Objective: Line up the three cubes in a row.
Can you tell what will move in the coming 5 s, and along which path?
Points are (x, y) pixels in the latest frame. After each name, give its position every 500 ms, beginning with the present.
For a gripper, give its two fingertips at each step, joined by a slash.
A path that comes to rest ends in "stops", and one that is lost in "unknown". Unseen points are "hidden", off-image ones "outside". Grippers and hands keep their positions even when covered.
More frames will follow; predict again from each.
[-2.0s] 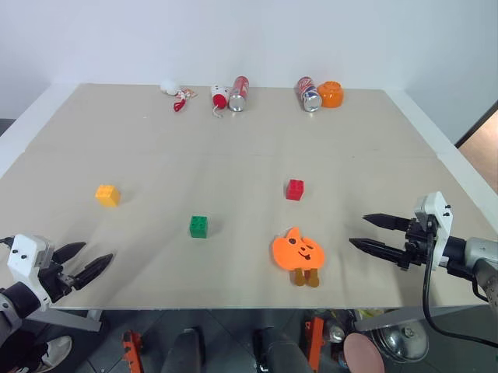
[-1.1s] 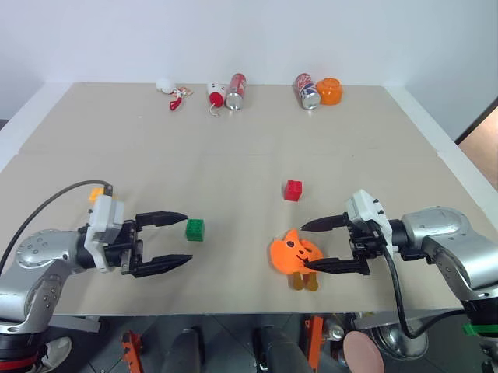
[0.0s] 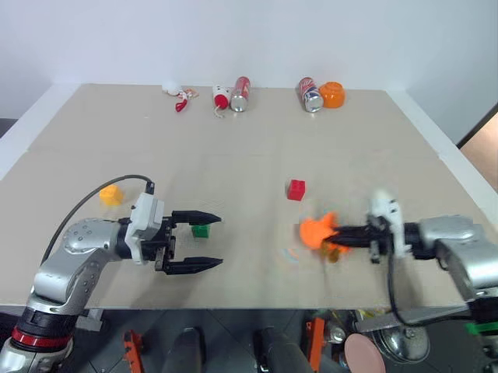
orange pumpkin-shaped felt ornament: (324, 235) (412, 169) (400, 173) (394, 176) stops
red cube: (293, 189) (293, 189) (293, 189) (293, 189) (293, 189) (293, 189) (293, 189) (291, 188) (289, 186) (301, 215) (293, 224)
left gripper: (222, 219)/(223, 260) (231, 213)/(233, 253) (237, 206)/(242, 244) (242, 199)/(250, 236) (241, 195)/(251, 229) (240, 194)/(252, 227) (239, 192)/(252, 225) (239, 192)/(252, 225) (237, 191)/(251, 224) (234, 197)/(243, 232) (232, 207)/(237, 242)
right gripper: (329, 229)/(324, 239) (412, 164)/(406, 172) (380, 170)/(369, 184) (345, 175)/(331, 194) (320, 183)/(308, 203) (307, 183)/(295, 201) (299, 185)/(287, 203) (296, 180)/(286, 199) (294, 184)/(287, 194) (307, 210)/(304, 225) (299, 218)/(295, 233)

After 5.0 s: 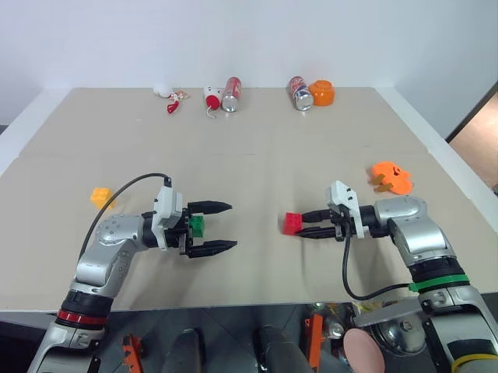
green cube: (196, 227) (196, 227) (196, 227) (196, 227) (196, 227) (196, 227) (196, 227) (196, 227) (197, 228) (242, 235) (251, 233)
left gripper: (232, 207)/(237, 242) (226, 216)/(230, 251) (218, 212)/(223, 247) (215, 202)/(221, 237) (184, 198)/(192, 232) (165, 213)/(171, 245) (178, 221)/(184, 250) (190, 221)/(198, 248) (192, 225)/(197, 239) (239, 228)/(239, 245) (247, 226)/(247, 242)
right gripper: (299, 218)/(295, 233) (301, 220)/(298, 235) (301, 219)/(298, 235) (310, 215)/(310, 242) (314, 139)/(310, 173) (274, 172)/(279, 209) (266, 194)/(274, 232) (267, 198)/(272, 235) (267, 197)/(272, 234) (291, 211)/(298, 249) (317, 205)/(319, 242)

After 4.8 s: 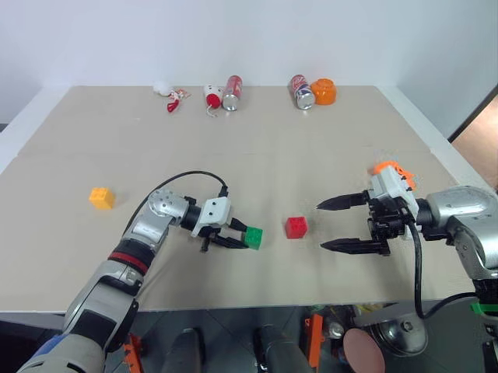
green cube: (253, 238) (247, 226) (244, 232) (245, 228) (249, 229) stops
left gripper: (250, 230)/(249, 246) (244, 221)/(245, 235) (240, 227)/(241, 242) (241, 223)/(243, 238) (244, 224)/(246, 238) (245, 221)/(248, 248) (202, 211)/(205, 240) (145, 192)/(163, 206) (87, 182)/(120, 180) (77, 189)/(113, 186) (87, 199)/(122, 197)
right gripper: (317, 207)/(320, 245) (318, 201)/(319, 239) (314, 200)/(315, 235) (314, 200)/(315, 235) (316, 201)/(316, 235) (317, 201)/(317, 235) (311, 190)/(311, 225) (290, 179)/(291, 216) (264, 180)/(266, 220) (252, 179)/(253, 219) (253, 176)/(251, 216)

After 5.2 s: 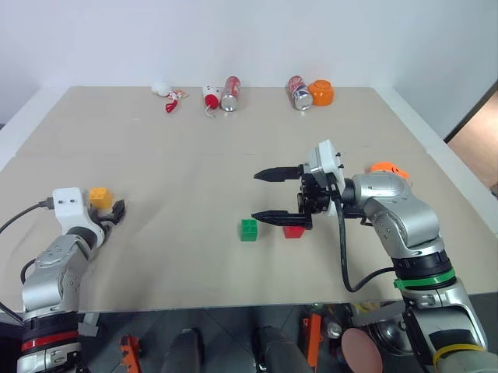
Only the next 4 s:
yellow cube: (103, 197) (105, 196) (160, 199) (201, 216) (207, 228) stops
left gripper: (89, 202)/(123, 200) (96, 203)/(114, 200) (154, 201)/(166, 208) (196, 213)/(203, 227) (202, 224)/(208, 239) (205, 226)/(209, 243) (205, 226)/(209, 246) (195, 220)/(199, 250) (163, 218)/(165, 247)
right gripper: (254, 176)/(251, 215) (258, 175)/(254, 213) (295, 170)/(292, 206) (314, 174)/(311, 207) (314, 174)/(311, 208) (314, 176)/(310, 209) (314, 177)/(310, 210) (313, 173)/(310, 207) (309, 169)/(307, 204)

